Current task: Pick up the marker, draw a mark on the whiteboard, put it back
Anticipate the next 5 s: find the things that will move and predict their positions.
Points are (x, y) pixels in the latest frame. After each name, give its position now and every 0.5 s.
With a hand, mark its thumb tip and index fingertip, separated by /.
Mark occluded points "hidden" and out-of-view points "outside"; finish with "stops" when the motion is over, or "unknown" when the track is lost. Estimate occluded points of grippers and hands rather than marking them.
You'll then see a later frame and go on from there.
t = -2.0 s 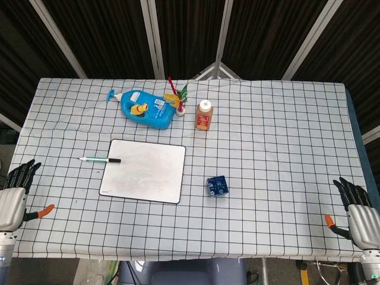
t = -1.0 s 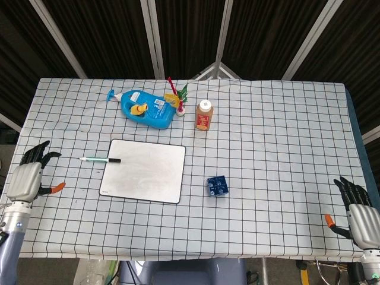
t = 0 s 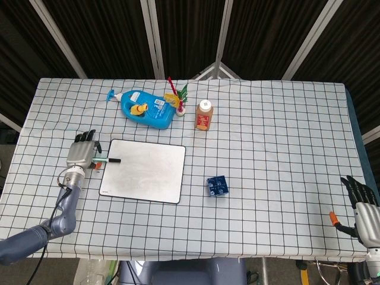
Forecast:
green marker with black cap: (100, 160) (100, 159) (108, 152) (130, 150) (152, 160) (157, 163) (158, 162) (152, 159) (149, 155) (150, 158) (156, 162)
left robot hand: (100, 163)/(100, 152) (104, 162)/(104, 156) (111, 155)/(110, 149) (133, 152)/(131, 145) (155, 162)/(153, 156) (160, 164)/(158, 158) (161, 164)/(159, 158) (155, 161)/(153, 155) (151, 157)/(149, 150) (153, 160)/(151, 154) (159, 165)/(157, 159)

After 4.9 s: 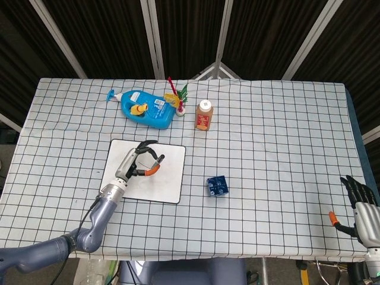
green marker with black cap: (156, 163) (158, 162) (159, 163) (159, 163) (156, 164) (148, 166) (140, 159) (126, 162) (97, 163) (99, 167) (100, 170)
left robot hand: (159, 166)/(157, 159) (161, 164)/(159, 158) (162, 165)/(160, 159) (162, 166)/(160, 159) (159, 166)/(156, 160) (151, 168)/(149, 162) (142, 162)/(140, 156) (128, 164)/(126, 158) (99, 166)/(98, 160) (102, 170)/(101, 159) (97, 175)/(93, 147)

